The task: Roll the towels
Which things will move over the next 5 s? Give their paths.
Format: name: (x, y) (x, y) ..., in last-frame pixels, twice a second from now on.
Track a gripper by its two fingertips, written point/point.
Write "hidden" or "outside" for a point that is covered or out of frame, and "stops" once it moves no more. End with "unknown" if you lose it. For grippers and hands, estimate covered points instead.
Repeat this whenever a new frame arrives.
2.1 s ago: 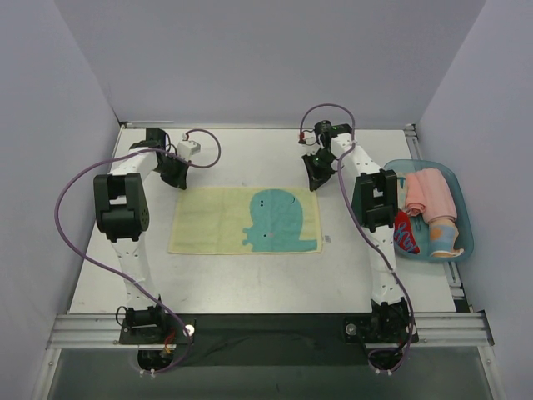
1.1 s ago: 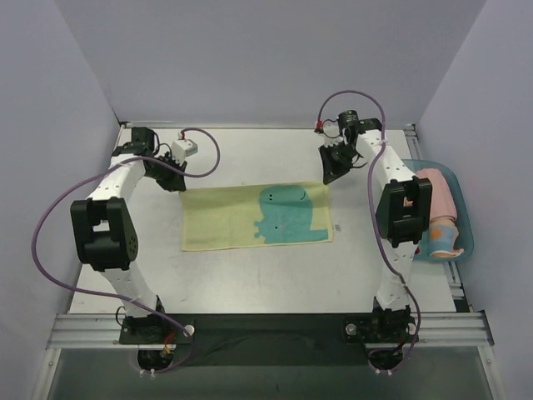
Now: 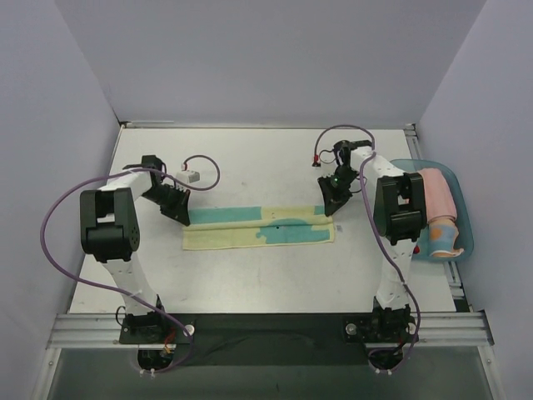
robot's left gripper: (189, 223)/(189, 223) (185, 212)/(185, 212) (187, 241)/(187, 241) (186, 224)/(186, 224) (183, 195)/(183, 195) (185, 217)/(185, 217) (186, 229)/(186, 229) (183, 217)/(183, 217) (185, 231)/(185, 231) (186, 236)/(186, 236) (185, 231)/(185, 231)
robot's right gripper: (327, 215)/(329, 215) (330, 206)/(332, 205) (329, 224)/(331, 223) (328, 212)/(329, 212) (329, 189)/(331, 188) (329, 205)/(331, 204) (327, 221)/(329, 220) (329, 210)/(331, 209) (327, 226)/(329, 225) (327, 227)/(329, 226) (329, 221)/(330, 220)

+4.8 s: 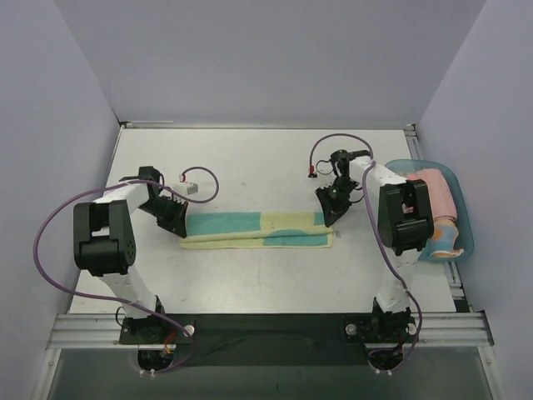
robot's left gripper: (185, 235)/(185, 235) (185, 231)/(185, 231) (184, 232)/(187, 233) (184, 233)/(187, 235) (191, 241)/(192, 242) (199, 214)/(201, 214) (195, 215)/(196, 215) (194, 216)/(194, 215) (193, 216)/(195, 215) (183, 204)/(192, 204) (179, 206)/(189, 206)
robot's right gripper: (327, 225)/(329, 224) (329, 231)/(331, 230) (327, 235)/(333, 232) (329, 243)/(334, 241) (322, 237)/(329, 235) (315, 200)/(321, 199) (312, 205)/(316, 206) (316, 198)/(320, 199) (319, 198)/(323, 199) (329, 192)/(339, 193) (324, 212)/(332, 210)

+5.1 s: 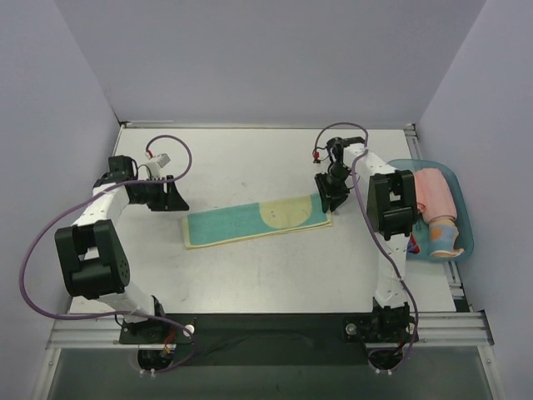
yellow and teal towel: (257, 222) (266, 219) (265, 218) (254, 218) (253, 219) (252, 220) (252, 221) (252, 220) (252, 218) (250, 213) (250, 213)
robot's left gripper: (179, 207)/(189, 207) (180, 212)/(190, 212) (190, 221)/(199, 221) (199, 229)/(201, 228) (201, 230)/(202, 230) (201, 230)/(202, 230) (200, 230)/(203, 230) (208, 228)/(211, 229) (214, 219)/(216, 219) (213, 191)/(219, 192) (216, 208)/(220, 208)
robot's right gripper: (325, 212)/(331, 211) (333, 207)/(335, 207) (324, 201)/(326, 200) (291, 201)/(293, 200) (273, 209)/(275, 209) (267, 210)/(269, 209) (262, 216)/(266, 215) (275, 191)/(281, 190) (286, 216)/(289, 215) (276, 229)/(282, 228) (282, 233)/(285, 233)

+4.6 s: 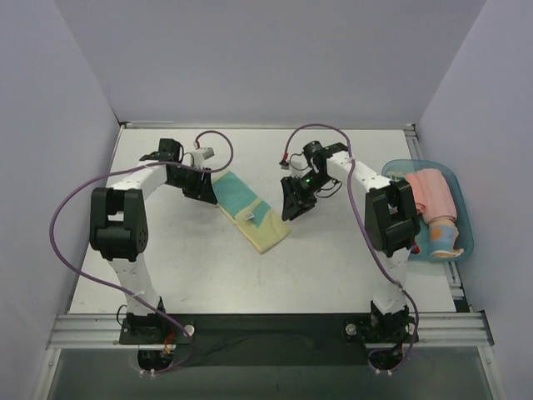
yellow and teal towel: (250, 212) (250, 214) (251, 215) (251, 216) (253, 217) (254, 225) (254, 230) (252, 225) (256, 223) (258, 220) (259, 217)
robot's left gripper: (212, 200)/(217, 201) (218, 200)/(223, 200) (212, 195)/(219, 200) (239, 245)/(238, 261) (249, 252)/(248, 260) (246, 272)/(246, 272) (248, 262)/(248, 262) (247, 240)/(247, 240) (245, 239)/(245, 239) (249, 230)/(249, 230) (252, 231)/(252, 231)
robot's right gripper: (282, 220)/(288, 220) (278, 240)/(281, 240) (275, 225)/(282, 226) (250, 228)/(255, 228) (251, 232)/(255, 232) (256, 235)/(261, 236) (254, 235)/(259, 235) (253, 239)/(259, 238) (267, 215)/(276, 217) (268, 218)/(274, 218) (266, 226)/(271, 226)

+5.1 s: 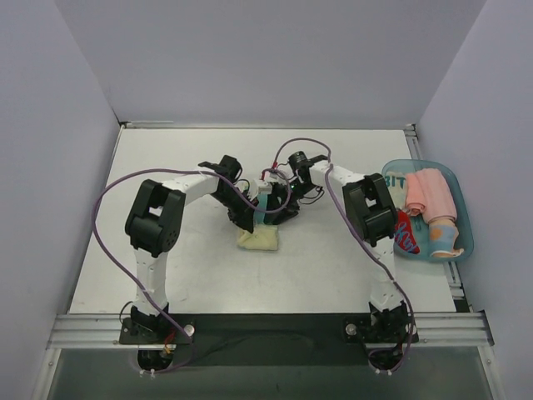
yellow and teal towel: (259, 217) (258, 216) (256, 216) (253, 218) (251, 220) (251, 220) (250, 220) (247, 222) (245, 224) (242, 228) (237, 237)
robot's left gripper: (253, 231)/(253, 231) (251, 230)/(251, 231) (246, 229)/(249, 233) (220, 227)/(224, 234) (239, 231)/(237, 252) (244, 246)/(243, 253) (243, 246)/(243, 248) (243, 251)/(243, 252) (242, 251)/(243, 251) (240, 253)/(241, 253) (229, 256)/(230, 256)
robot's right gripper: (265, 222)/(274, 223) (272, 221)/(282, 225) (270, 238)/(271, 239) (267, 239)/(269, 240) (265, 241)/(266, 242) (264, 240)/(266, 241) (277, 224)/(283, 225) (296, 218)/(304, 210) (256, 264)/(256, 247) (253, 252)/(253, 248) (246, 265)/(246, 262)

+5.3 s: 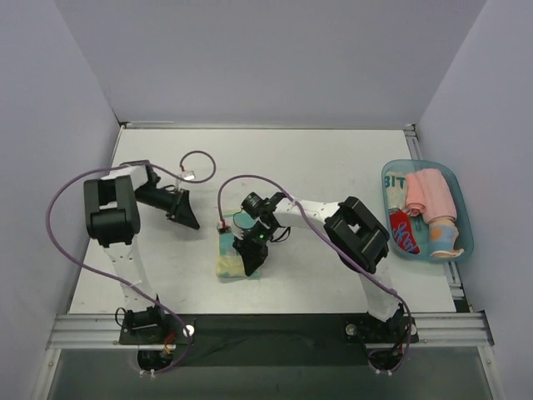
yellow and teal towel: (238, 245) (240, 245) (241, 244) (242, 244) (243, 242) (242, 242) (241, 242) (239, 242) (237, 247) (239, 256) (241, 258)
robot's left gripper: (199, 226)/(201, 227) (199, 233)/(203, 245) (233, 257)/(231, 271) (238, 265)/(238, 265) (240, 262)/(240, 262) (237, 262)/(237, 262) (237, 261)/(237, 261) (233, 261)/(234, 262) (202, 229)/(205, 232) (192, 231)/(197, 246) (232, 258)/(229, 278)
robot's right gripper: (247, 274)/(247, 272) (245, 272)/(246, 272) (244, 268)/(246, 269) (248, 265)/(250, 265) (281, 222)/(288, 218) (279, 239)/(285, 227) (251, 272)/(251, 250) (245, 264)/(245, 258) (243, 269)/(243, 264) (245, 276)/(247, 275) (248, 274)/(250, 275)

